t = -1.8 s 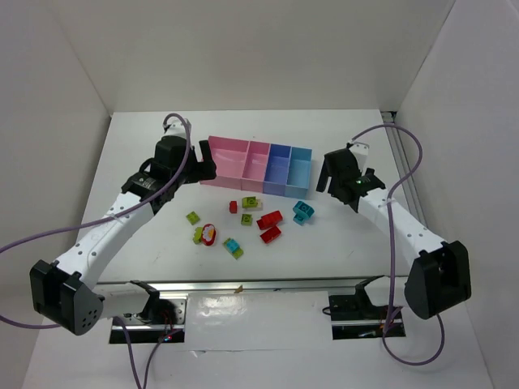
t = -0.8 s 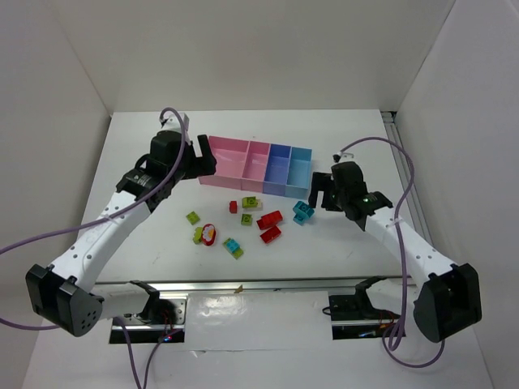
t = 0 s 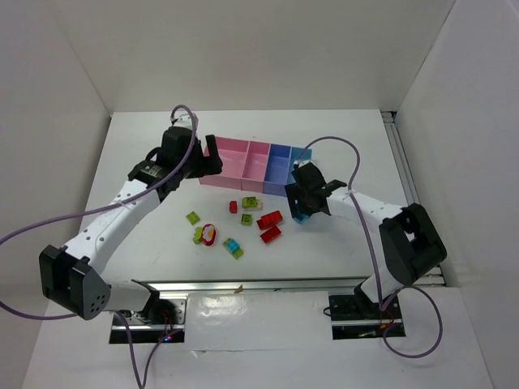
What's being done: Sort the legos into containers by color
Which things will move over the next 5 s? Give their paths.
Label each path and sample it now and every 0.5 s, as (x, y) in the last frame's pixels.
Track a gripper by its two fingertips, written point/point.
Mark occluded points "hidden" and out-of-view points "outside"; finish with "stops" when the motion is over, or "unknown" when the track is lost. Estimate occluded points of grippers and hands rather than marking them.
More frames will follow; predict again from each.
rounded teal lego: (303, 210) (302, 209) (291, 195) (285, 178) (284, 183) (282, 186) (283, 186) (293, 175) (305, 166) (306, 164) (300, 165)
small teal lego: (299, 218) (298, 217) (285, 203) (274, 183) (273, 187) (271, 189) (271, 190) (261, 192) hidden hidden hidden
robot's left gripper: (193, 166)/(220, 162) (194, 167)/(221, 164) (205, 169)/(228, 173) (244, 190)/(261, 208) (256, 186)/(273, 207) (264, 183)/(279, 203) (273, 188)/(279, 197) (260, 187)/(267, 195) (253, 168)/(262, 172) (265, 167)/(273, 169) (286, 144)/(295, 146)
robot's right gripper: (296, 212)/(317, 206) (297, 209)/(306, 206) (289, 196)/(299, 194) (281, 176)/(289, 176) (280, 179)/(285, 181) (278, 182)/(282, 184) (278, 182)/(282, 184) (290, 173)/(295, 176) (305, 160)/(313, 164) (301, 152)/(309, 155) (303, 150)/(324, 159)

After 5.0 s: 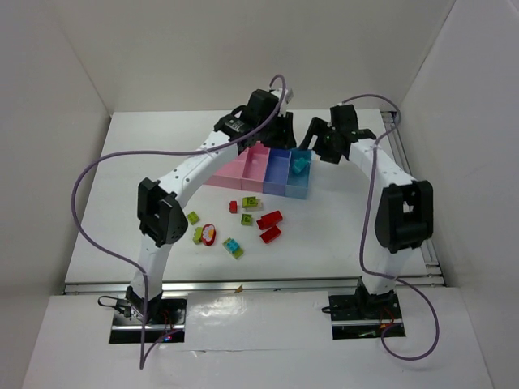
rounded teal lego: (300, 165) (299, 170) hidden hidden (302, 177) (302, 177) hidden hidden (302, 177) stops
long red lego: (270, 234) (270, 234) (270, 234) (270, 234) (270, 234) (270, 234) hidden hidden hidden (258, 162) (256, 167)
robot's left gripper: (285, 144)/(294, 145) (292, 158)/(300, 160) (285, 154)/(307, 157) (211, 160)/(240, 160) (200, 213)/(226, 210) (202, 212)/(228, 209) (202, 209)/(227, 207) (181, 193)/(207, 187) (181, 209)/(205, 201) (191, 229)/(216, 225) (211, 219)/(233, 217)
robot's right gripper: (300, 149)/(321, 158) (343, 166)/(365, 181) (341, 176)/(366, 191) (278, 213)/(304, 213) (263, 237)/(289, 232) (261, 243)/(284, 230) (263, 240)/(279, 230) (267, 182)/(286, 177) (253, 157)/(271, 154) (246, 155)/(270, 150) (281, 152)/(306, 151)

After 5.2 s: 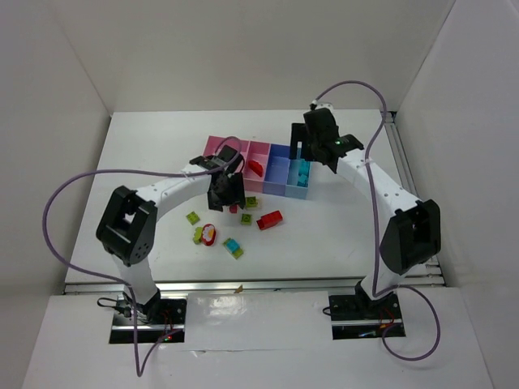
small red lego: (233, 207) (233, 207) (233, 207) (242, 183) (253, 166) (255, 178) stops
small lime lego: (193, 217) (193, 217) (193, 217) (193, 217) (193, 217) (193, 217) (193, 217) (194, 217) (207, 175) (222, 166) (228, 171)
robot's left gripper: (222, 210)/(241, 207) (226, 204)/(240, 201) (228, 205)/(236, 204) (240, 175)/(245, 175) (249, 159)/(264, 157) (222, 174)/(239, 169) (181, 223)/(201, 208) (186, 224)/(199, 213) (200, 184)/(207, 181) (216, 160)/(230, 156) (192, 175)/(212, 168)
robot's right gripper: (294, 153)/(319, 154) (305, 158)/(330, 160) (305, 159)/(330, 161) (305, 159)/(331, 161) (311, 155)/(337, 157) (310, 154)/(336, 157) (302, 160)/(328, 162) (302, 161)/(328, 162) (303, 161)/(330, 162) (298, 166)/(325, 166) (263, 201)/(288, 195)

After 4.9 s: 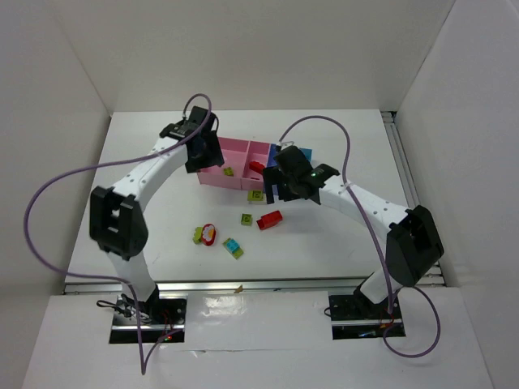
wide red lego: (272, 218) (272, 218) (273, 220) (273, 220) (273, 220) (273, 220) (273, 220) (272, 220) (270, 220) (270, 220) (267, 200)
short red lego: (264, 224) (264, 224) (265, 228) (265, 228) (265, 228) (265, 228) (265, 228) (266, 228) (267, 229) (267, 229) (265, 210)
square lime lego: (247, 219) (247, 219) hidden hidden hidden (226, 157) stops
robot's left gripper: (199, 170)/(218, 165) (173, 213)/(193, 205) (173, 215)/(193, 206) (171, 213)/(191, 204) (172, 213)/(191, 204) (172, 213)/(191, 204) (176, 209)/(196, 201) (181, 210)/(201, 203) (181, 210)/(202, 203) (181, 211)/(201, 205) (191, 208)/(211, 202)
robot's right gripper: (269, 198)/(294, 193) (236, 222)/(258, 213) (241, 223)/(254, 218) (228, 194)/(239, 190) (218, 150)/(234, 147) (250, 171)/(275, 167) (268, 213)/(292, 218) (264, 211)/(281, 217) (265, 218)/(278, 221) (264, 219)/(279, 223) (261, 206)/(271, 208)

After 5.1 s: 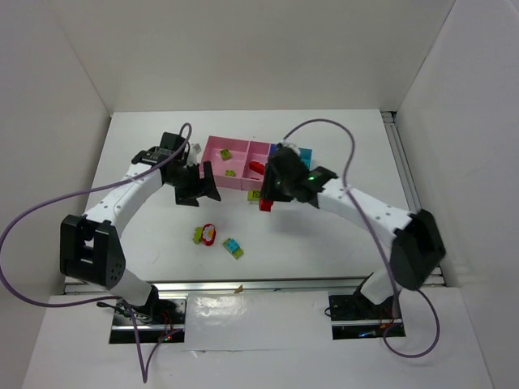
wide red lego: (267, 195) (264, 179) (259, 181) (260, 178) (265, 155) (260, 143) (263, 159) (264, 162) (264, 162) (264, 162) hidden
short red lego: (265, 205) (266, 189) (261, 192) (259, 193) (242, 196) (224, 187) (219, 177) (253, 168) (257, 162) (259, 165) hidden
robot's left gripper: (199, 204)/(219, 199) (241, 190)/(247, 189) (255, 191)/(256, 194) (258, 190)/(259, 191) (246, 201)/(248, 200) (219, 187)/(225, 185) (212, 178)/(219, 176) (244, 165)/(251, 164) (249, 158)/(269, 155) (228, 163)/(252, 160) (183, 199)/(208, 192)
robot's right gripper: (262, 194)/(272, 195) (261, 177)/(266, 176) (256, 180)/(258, 179) (255, 180)/(256, 180) (270, 160)/(275, 161) (256, 143)/(264, 146) (248, 146)/(268, 151) (283, 129)/(299, 133) (324, 155)/(343, 163) (305, 170)/(324, 174) (250, 203)/(274, 201)

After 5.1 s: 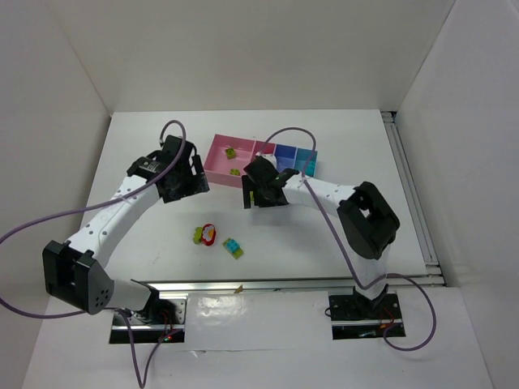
rounded lime lego: (255, 195) hidden (255, 195) hidden hidden (263, 182) (262, 178) (262, 176) (265, 173) (265, 160) (238, 137)
white lego: (259, 200) (258, 200) (256, 200) (254, 192) (255, 186) (260, 188) (261, 184) (260, 182) (257, 185) (236, 190) (202, 185)
robot's left gripper: (180, 197)/(205, 189) (178, 196)/(202, 188) (179, 196)/(203, 189) (180, 196)/(204, 189) (193, 204)/(218, 203) (237, 186)/(253, 198) (249, 176)/(263, 191) (254, 180)/(262, 188) (254, 180)/(262, 187) (233, 191)/(240, 195) (191, 188)/(200, 187)
robot's right gripper: (249, 205)/(273, 203) (242, 196)/(262, 194) (243, 198)/(260, 195) (245, 197)/(258, 194) (255, 167)/(269, 168) (257, 181)/(264, 185) (259, 176)/(262, 181) (259, 174)/(261, 179) (263, 172)/(265, 178) (265, 157)/(270, 162) (229, 141)/(240, 144)

